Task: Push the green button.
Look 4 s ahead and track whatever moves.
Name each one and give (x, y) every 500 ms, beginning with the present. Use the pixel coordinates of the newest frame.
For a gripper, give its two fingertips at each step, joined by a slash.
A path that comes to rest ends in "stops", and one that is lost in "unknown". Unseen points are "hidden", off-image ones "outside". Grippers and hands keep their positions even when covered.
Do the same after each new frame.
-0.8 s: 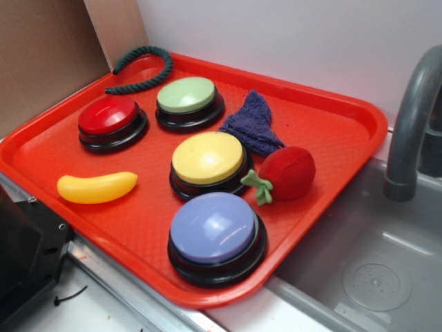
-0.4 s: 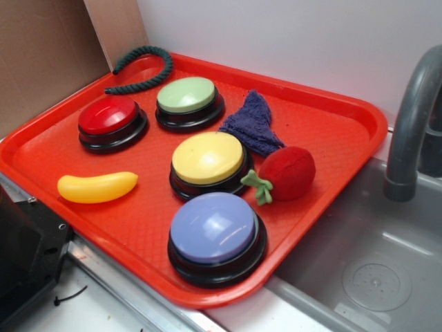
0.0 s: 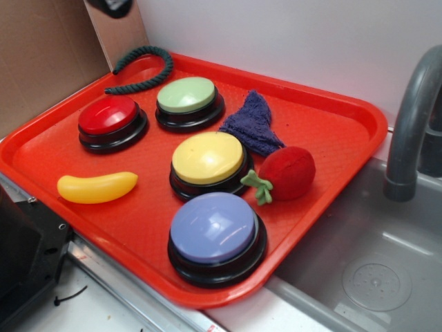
robot's right gripper: outside/(115, 4) (152, 41)/(184, 59) (160, 68)/(190, 85) (175, 76)/(205, 92) (177, 79)/(206, 94) (157, 61)/(188, 73) (147, 50)/(179, 62) (140, 34)/(172, 45) (135, 26)/(168, 37)

